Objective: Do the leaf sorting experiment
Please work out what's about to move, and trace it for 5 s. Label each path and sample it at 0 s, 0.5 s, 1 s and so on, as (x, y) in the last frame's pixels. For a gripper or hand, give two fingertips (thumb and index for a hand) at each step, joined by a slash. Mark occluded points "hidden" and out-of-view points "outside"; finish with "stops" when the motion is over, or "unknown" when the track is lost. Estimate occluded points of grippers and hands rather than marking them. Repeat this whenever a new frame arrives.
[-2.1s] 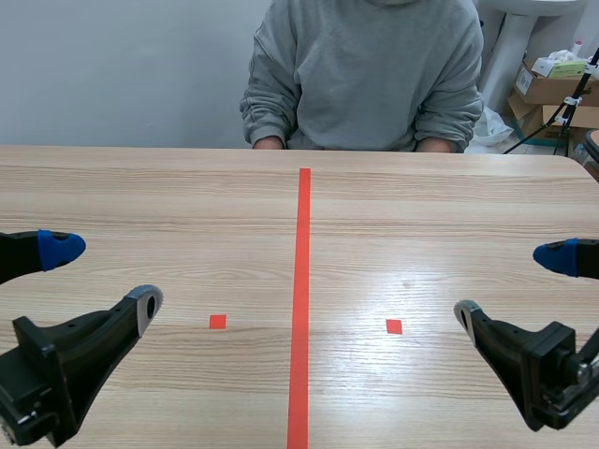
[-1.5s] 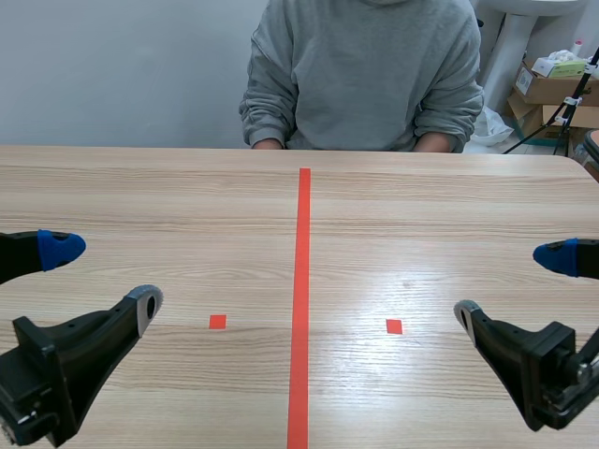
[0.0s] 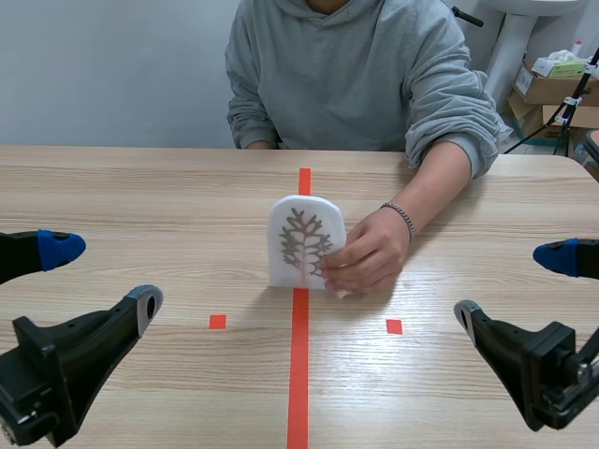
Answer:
hand on the right: (337, 249)/(321, 264) (361, 130)/(342, 145) (375, 59)/(355, 74) outside outside outside outside outside outside outside outside
robot's left gripper: (81, 250)/(148, 289) (81, 250)/(148, 289) (81, 250)/(148, 289) (81, 250)/(148, 289) (81, 250)/(148, 289) (82, 254)/(148, 294) (82, 255)/(148, 295) (154, 239)/(201, 292) (237, 219)/(269, 263) (295, 224)/(327, 267) (302, 235)/(317, 256)

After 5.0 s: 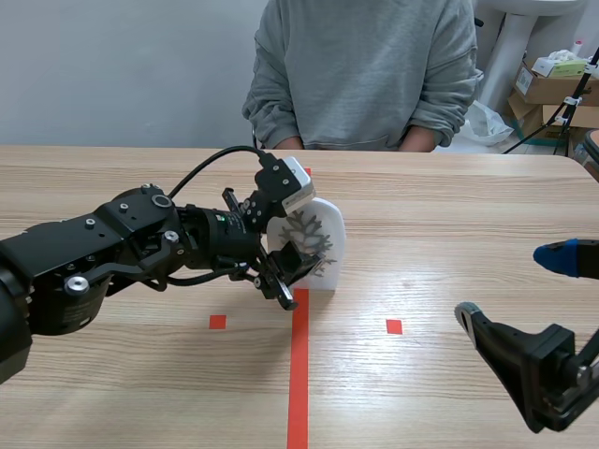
large white card with lobed leaf: (306, 243) (308, 242) (301, 228) (231, 191) (114, 172) (53, 187) (52, 198) (47, 200) stops
robot's left gripper: (302, 235)/(317, 256) (310, 242)/(312, 244) (310, 242)/(311, 243) (250, 177)/(251, 178) (107, 164)/(108, 164) (56, 180)/(57, 180) (54, 194)/(56, 194) (15, 189)/(85, 194) outside/(73, 158) (118, 220)/(187, 294) (96, 263)/(172, 343)
robot's right gripper: (473, 301)/(549, 254) (473, 301)/(549, 254) (473, 301)/(549, 254) (473, 292)/(549, 245) (472, 286)/(549, 240) stops

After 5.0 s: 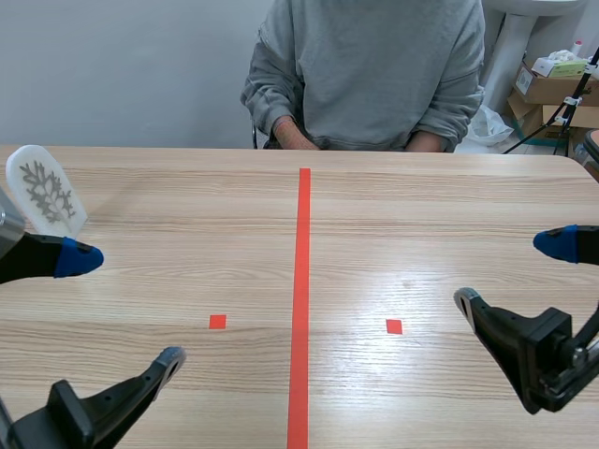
broad green leaf cutout: hidden (308, 197) (305, 242) (307, 242) stops
hand on the left: (320, 152)/(311, 165) (317, 194)/(292, 213) (325, 181)/(313, 197) outside outside outside outside outside outside outside outside
robot's left gripper: (96, 263)/(172, 343) (78, 245)/(157, 317) (75, 245)/(157, 312) (75, 245)/(157, 312) (74, 245)/(156, 314) (74, 245)/(156, 314) (72, 251)/(153, 321) (33, 262)/(127, 312) (5, 263)/(104, 307) stops
robot's right gripper: (472, 286)/(549, 240) (472, 286)/(549, 240) (472, 286)/(549, 240) (472, 286)/(549, 240) (472, 286)/(549, 240) (473, 292)/(549, 246) (472, 284)/(531, 224) (394, 239)/(431, 184) (298, 270)/(327, 214) (296, 265)/(315, 233) (303, 238)/(305, 234)

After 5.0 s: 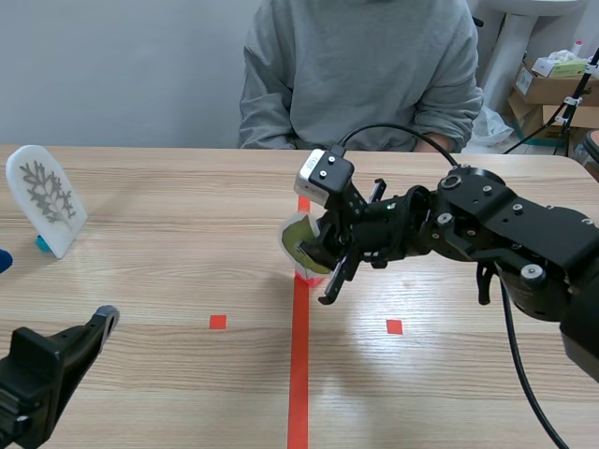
broad green leaf cutout: (308, 247) (329, 240) (443, 211) (518, 206) (522, 220) (520, 218) stops
robot's left gripper: (5, 264)/(104, 308) (5, 264)/(104, 308) (5, 265)/(104, 309) (6, 260)/(105, 304) (6, 253)/(105, 296) (6, 251)/(105, 295) (6, 251)/(105, 295) (6, 251)/(105, 295) (6, 250)/(105, 294) (11, 241)/(109, 286) (11, 241)/(109, 286)
robot's right gripper: (303, 238)/(305, 234) (306, 229)/(306, 229) (470, 198)/(470, 198) (524, 204)/(524, 204) (516, 210)/(517, 210) (531, 194)/(532, 194) (513, 201)/(551, 201) (501, 197)/(570, 191) (494, 211)/(573, 183) (455, 290)/(532, 234) (432, 316)/(501, 256)

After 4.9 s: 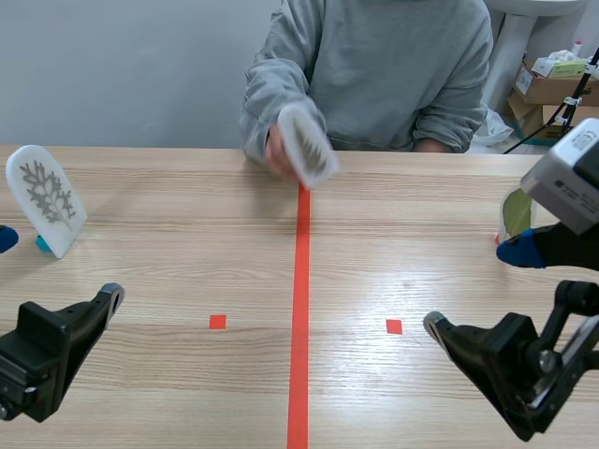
small white card with fern leaf: (307, 146) (303, 232) (302, 250) stops
hand on the left: (309, 154)/(295, 178) (330, 228)/(285, 228) (341, 165)/(322, 169) outside outside outside outside outside outside outside outside
hand on the right: outside outside outside outside outside (323, 147)/(317, 157) (350, 148)/(346, 158) outside outside outside outside
robot's left gripper: (11, 241)/(109, 286) (11, 241)/(109, 286) (11, 241)/(109, 286) (11, 241)/(109, 286) (11, 241)/(109, 286) (11, 241)/(109, 286) (11, 241)/(109, 286) (31, 247)/(123, 296) (152, 267)/(208, 312) (243, 249)/(292, 282) (283, 243)/(331, 283)
robot's right gripper: (438, 310)/(508, 252) (414, 312)/(483, 257) (414, 312)/(483, 257) (414, 310)/(483, 256) (413, 310)/(483, 256) (414, 311)/(483, 257) (414, 311)/(483, 257) (415, 312)/(484, 257) (423, 317)/(492, 258) stops

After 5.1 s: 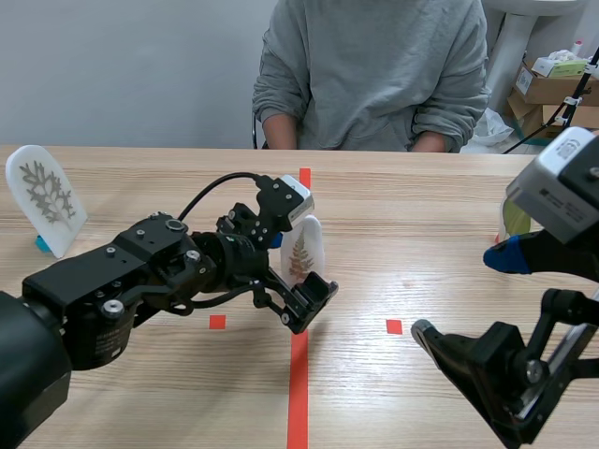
small white card with fern leaf: (302, 250) (303, 250) (307, 253) (221, 243) (141, 244) (66, 251) (21, 256) stops
robot's left gripper: (284, 244)/(330, 284) (298, 257)/(311, 268) (307, 260)/(308, 261) (257, 258)/(258, 258) (78, 246)/(79, 246) (17, 256)/(18, 256) (23, 264)/(24, 264) outside/(60, 260) outside/(65, 204) (65, 219)/(146, 273) (91, 252)/(162, 321)
robot's right gripper: (426, 318)/(494, 258) (426, 318)/(494, 258) (426, 318)/(494, 258) (425, 318)/(494, 258) (425, 318)/(494, 258) (428, 318)/(497, 257) (428, 318)/(497, 257) (428, 318)/(497, 257) (428, 318)/(497, 257) (424, 308)/(493, 247) (452, 322)/(510, 245)

